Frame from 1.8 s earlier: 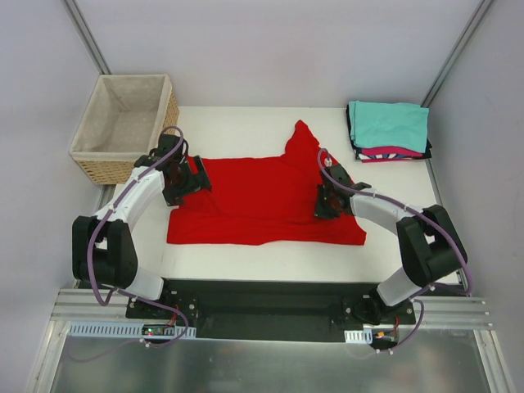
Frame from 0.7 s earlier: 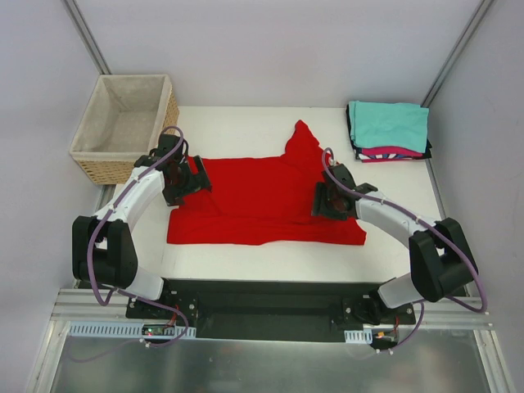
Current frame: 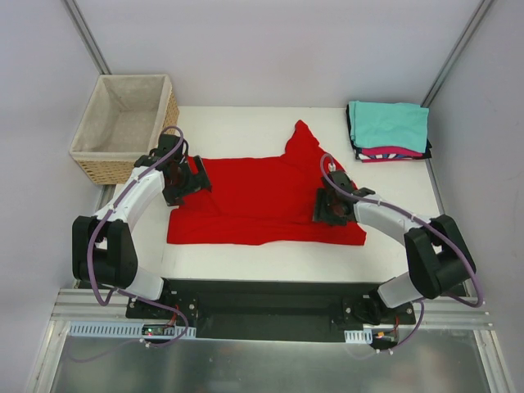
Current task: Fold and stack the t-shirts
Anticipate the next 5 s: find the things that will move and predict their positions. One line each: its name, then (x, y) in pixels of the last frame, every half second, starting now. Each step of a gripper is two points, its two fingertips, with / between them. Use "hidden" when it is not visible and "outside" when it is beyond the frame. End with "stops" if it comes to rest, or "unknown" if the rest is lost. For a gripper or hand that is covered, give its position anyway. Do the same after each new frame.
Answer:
robot's right gripper: (315, 219)/(329, 221) (313, 214)/(327, 216) (313, 218)/(327, 220) (316, 219)/(330, 222) (320, 221)/(327, 222) (323, 220)/(323, 220) (322, 219)/(323, 219) (322, 217)/(323, 217) (322, 217)/(323, 217) (319, 207)/(320, 207) (316, 205)/(317, 205)

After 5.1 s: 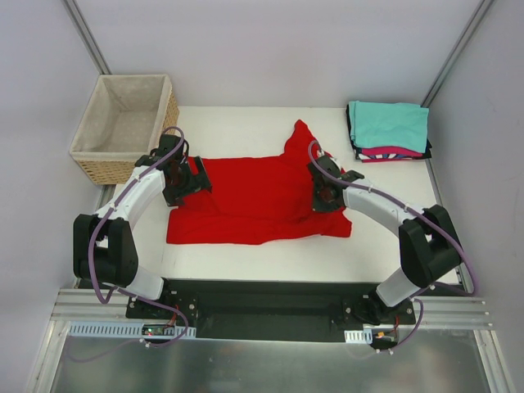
robot's right gripper: (318, 210)/(319, 210) (325, 228)/(337, 229) (328, 216)/(339, 217) (327, 219)/(333, 220) (328, 220)/(333, 221) (329, 222)/(334, 222) (329, 220)/(332, 221) (330, 220)/(330, 220) (321, 200)/(321, 200) (310, 193)/(310, 193) (302, 186)/(302, 186)

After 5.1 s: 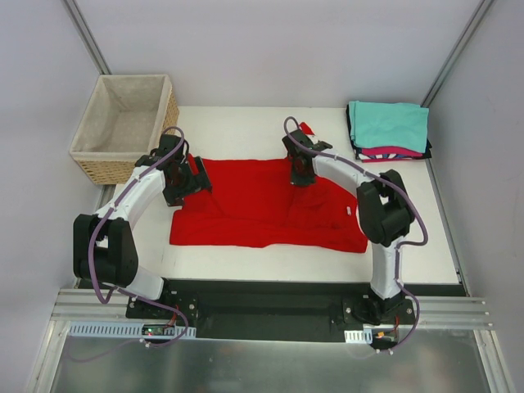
robot's left gripper: (185, 202)/(211, 191) (186, 202)/(212, 191) (187, 202)/(212, 191) (188, 202)/(214, 191) (188, 202)/(214, 191) (188, 202)/(214, 191) (193, 184)/(219, 174) (194, 173)/(219, 164) (195, 190)/(218, 181) (185, 218)/(211, 208) (189, 232)/(215, 222)
robot's right gripper: (300, 185)/(300, 185) (283, 180)/(298, 181) (301, 186)/(317, 187) (303, 201)/(317, 201) (292, 193)/(305, 194) (294, 187)/(308, 186) (314, 149)/(336, 150) (318, 142)/(339, 145) (321, 187)/(340, 189) (324, 218)/(345, 219) (326, 229)/(347, 230)

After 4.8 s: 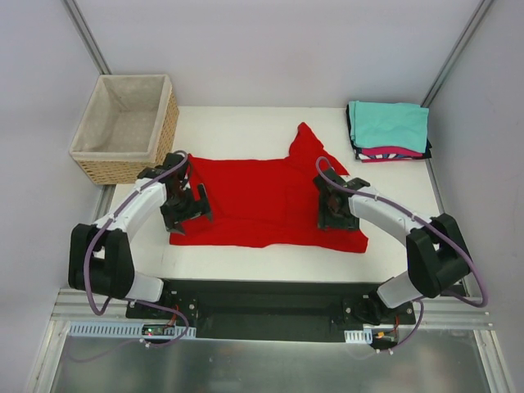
red t-shirt: (273, 201) (273, 201) (273, 203) (273, 211) (276, 222) stops
robot's left gripper: (186, 232)/(212, 221) (191, 235)/(217, 226) (189, 237)/(214, 228) (187, 251)/(213, 241) (187, 257)/(212, 247) (187, 236)/(213, 225) (185, 237)/(211, 227) stops
robot's right gripper: (327, 229)/(347, 230) (326, 231)/(346, 232) (325, 234)/(344, 234) (326, 246)/(346, 246) (331, 259)/(352, 258) (337, 239)/(360, 239) (323, 241)/(340, 241) (310, 219)/(327, 219) (294, 215)/(310, 215) (286, 210)/(302, 210) (291, 212)/(296, 211)

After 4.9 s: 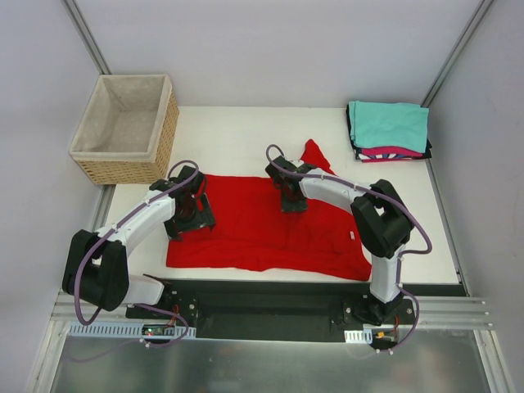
robot's right gripper: (290, 212)/(297, 211) (294, 211)/(294, 211) (294, 211)/(294, 211) (287, 190)/(287, 190) (283, 193)/(283, 193) (284, 189)/(307, 187) (311, 200)/(328, 199) (318, 199)/(325, 200) (321, 199)/(323, 199) stops

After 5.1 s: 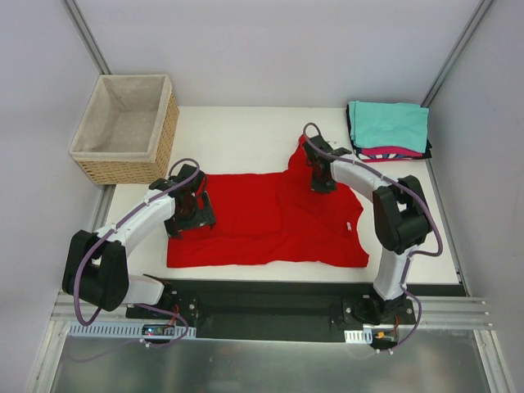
red t-shirt: (273, 215) (273, 215) (273, 215) (273, 215) (273, 215) (273, 215) (273, 215) (273, 215) (273, 216) (271, 221) (270, 228)
robot's left gripper: (182, 236)/(210, 228) (182, 236)/(210, 228) (182, 236)/(210, 227) (181, 216)/(209, 208) (181, 201)/(207, 193) (185, 202)/(209, 195) (184, 204)/(208, 197) (188, 208)/(213, 201) (188, 219)/(212, 212) (188, 227)/(212, 219) (185, 235)/(209, 226)
robot's right gripper: (323, 192)/(323, 192) (325, 177)/(325, 177) (319, 179)/(330, 180) (319, 160)/(337, 163) (321, 163)/(338, 166) (330, 198)/(346, 200) (327, 204)/(343, 206) (320, 209)/(335, 210) (318, 212)/(333, 213) (317, 217)/(331, 218) (315, 224)/(330, 226)

